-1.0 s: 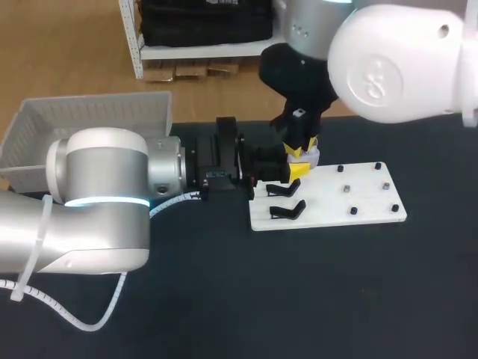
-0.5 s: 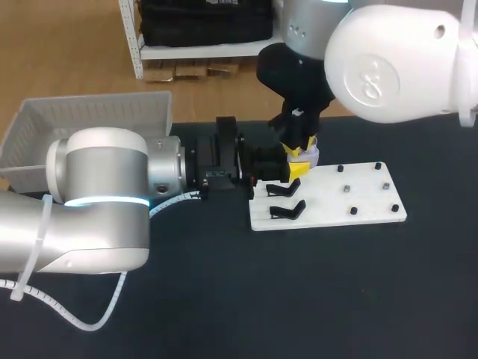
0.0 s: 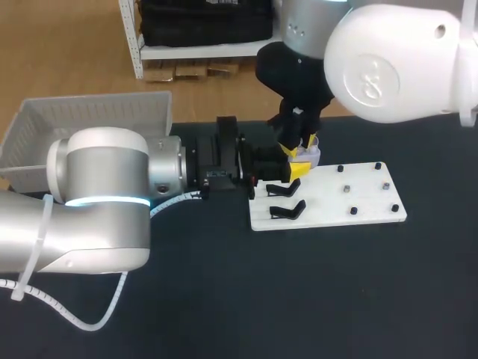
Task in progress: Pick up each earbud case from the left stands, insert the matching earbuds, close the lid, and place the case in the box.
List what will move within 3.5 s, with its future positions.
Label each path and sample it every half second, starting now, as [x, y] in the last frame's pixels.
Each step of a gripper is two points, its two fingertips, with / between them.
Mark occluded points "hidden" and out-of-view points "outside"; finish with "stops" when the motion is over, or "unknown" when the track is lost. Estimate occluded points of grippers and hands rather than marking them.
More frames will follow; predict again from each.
lavender earbud case: [303, 153] [303, 153] [303, 153] [297, 148] [290, 143] [283, 138] [202, 120] [137, 105]
robot's left gripper: [305, 156]/[308, 165] [305, 156]/[307, 165] [305, 156]/[307, 165] [305, 156]/[307, 166] [304, 156]/[307, 165] [285, 138]/[288, 147] [196, 103]/[199, 112] [134, 108]/[137, 115]
robot's right gripper: [293, 155]/[304, 147] [296, 152]/[307, 143] [294, 117]/[307, 110] [300, 138]/[315, 132] [306, 138]/[321, 133] [326, 138]/[365, 133] [330, 144]/[375, 138] [330, 144]/[375, 139]

